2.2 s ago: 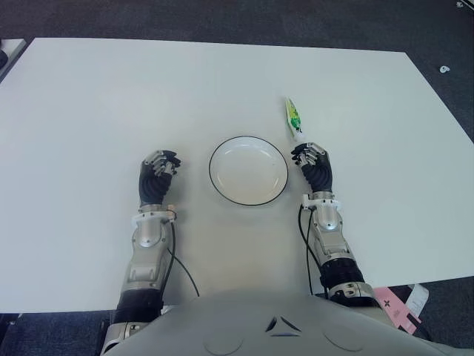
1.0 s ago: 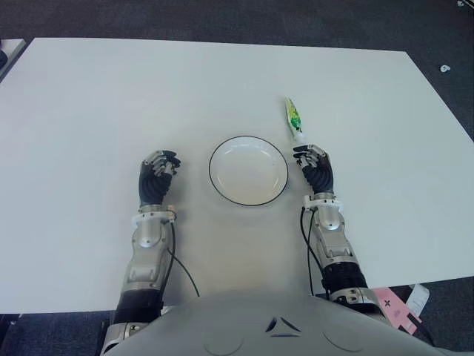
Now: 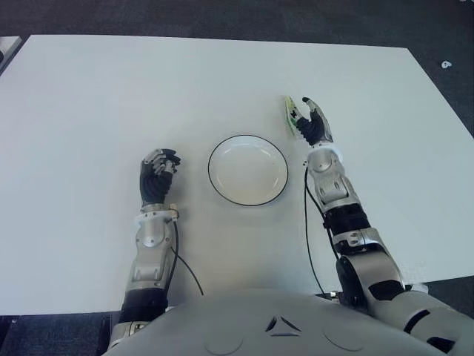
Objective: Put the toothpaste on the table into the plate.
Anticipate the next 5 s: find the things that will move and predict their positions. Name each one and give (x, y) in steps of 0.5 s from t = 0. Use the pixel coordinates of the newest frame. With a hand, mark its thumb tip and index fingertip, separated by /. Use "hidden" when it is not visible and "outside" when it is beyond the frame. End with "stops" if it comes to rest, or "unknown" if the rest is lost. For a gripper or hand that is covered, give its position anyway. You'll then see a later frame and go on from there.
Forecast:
green toothpaste tube: (294, 120) (294, 120) (294, 120) (297, 121) (305, 123) (316, 125) (321, 127) (327, 128) stops
right robot hand: (291, 106)/(304, 99) (285, 96)/(297, 93) (276, 109)/(290, 101) (276, 116)/(291, 103) (285, 119)/(301, 106) (297, 120)/(314, 108) (305, 121)/(323, 110) (312, 122)/(331, 112) (314, 121)/(334, 112) (318, 116)/(335, 105) (324, 113)/(340, 104)

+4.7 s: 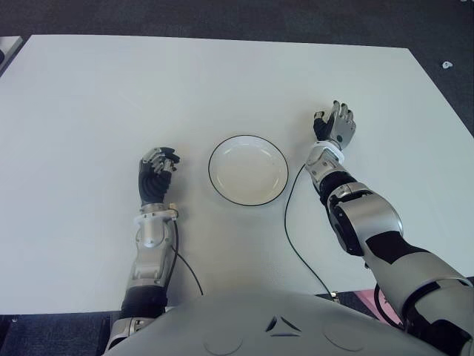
right robot hand: (320, 113)/(335, 102) (326, 113)/(343, 106) (332, 113)/(351, 111) (338, 113)/(358, 115) (342, 112)/(362, 119) (335, 112)/(355, 118) (329, 111)/(348, 116) (318, 118)/(338, 118) (309, 130)/(330, 122) (307, 132)/(330, 122) (305, 134)/(329, 122)

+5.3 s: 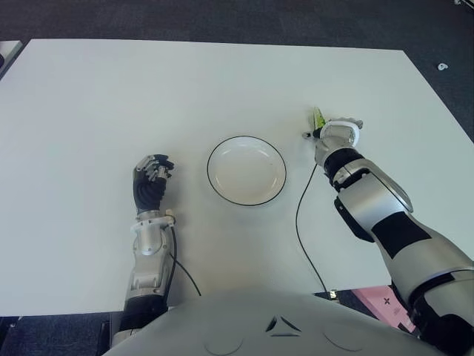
green toothpaste tube: (323, 128) (329, 128) (335, 128) (338, 126) (339, 124) (332, 119) (329, 99) (316, 76) (287, 68) (267, 84) (256, 111)
right robot hand: (304, 135)/(329, 122) (317, 135)/(336, 123) (330, 134)/(344, 123) (334, 132)/(346, 122) (335, 130)/(348, 121) (328, 125)/(341, 116) (325, 105)/(338, 98) (312, 86)/(325, 75) (284, 78)/(293, 62) (267, 91)/(269, 75) (259, 115)/(254, 101)

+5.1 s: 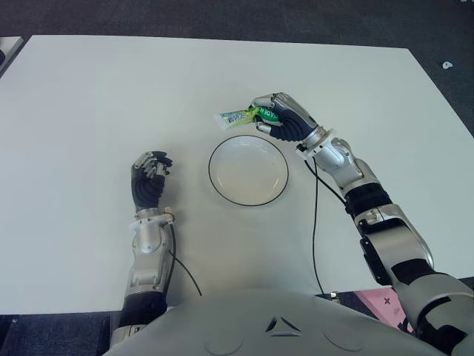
green toothpaste tube: (253, 116) (258, 131) (262, 146) (261, 164) (255, 170) stops
right robot hand: (257, 120)/(251, 107) (261, 134)/(252, 113) (265, 148)/(253, 119) (265, 150)/(253, 116) (264, 147)/(253, 112) (267, 146)/(261, 106) (272, 144)/(273, 96) (286, 135)/(287, 122) (304, 138)/(299, 136) (313, 144)/(304, 142) (313, 148)/(304, 146)

